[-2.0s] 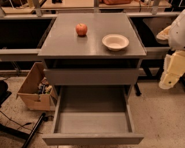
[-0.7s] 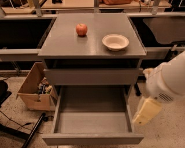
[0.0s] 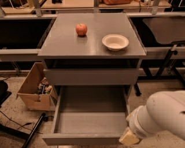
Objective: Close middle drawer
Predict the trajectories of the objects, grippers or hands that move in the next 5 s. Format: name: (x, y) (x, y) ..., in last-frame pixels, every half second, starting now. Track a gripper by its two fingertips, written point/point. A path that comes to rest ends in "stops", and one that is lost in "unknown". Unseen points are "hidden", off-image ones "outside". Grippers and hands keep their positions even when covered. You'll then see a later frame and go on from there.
grey drawer: (93, 114) (93, 114) (93, 114) (93, 114) (93, 114) (93, 114) (93, 114) (93, 110) (93, 106) (93, 101) (93, 97)
robot gripper: (121, 141)/(127, 119) (124, 138)/(127, 130) (120, 141)/(122, 138) (114, 146)/(116, 146) (109, 147)/(110, 147) (107, 147)/(108, 145) (107, 144)/(108, 142) (106, 140)/(107, 138) (105, 134)/(106, 132) (105, 128)/(106, 126) (105, 126)/(106, 124)

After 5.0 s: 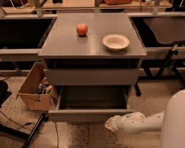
grey drawer: (93, 97) (93, 96) (93, 92) (93, 90) (93, 90) (93, 89) (93, 85) stops
robot gripper: (105, 126)/(106, 124) (104, 118)/(104, 116) (102, 114)/(103, 112) (102, 114)/(103, 112) (102, 114)/(103, 112) (102, 119)/(104, 106) (102, 126)/(108, 100) (102, 118)/(106, 101) (102, 110)/(104, 102) (102, 104)/(103, 103) (102, 102)/(103, 101)

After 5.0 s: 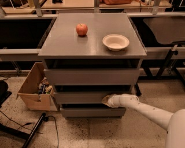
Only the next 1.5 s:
robot gripper: (102, 102)/(103, 101) (104, 107)/(105, 106) (110, 121)/(111, 119) (115, 132)/(115, 129)

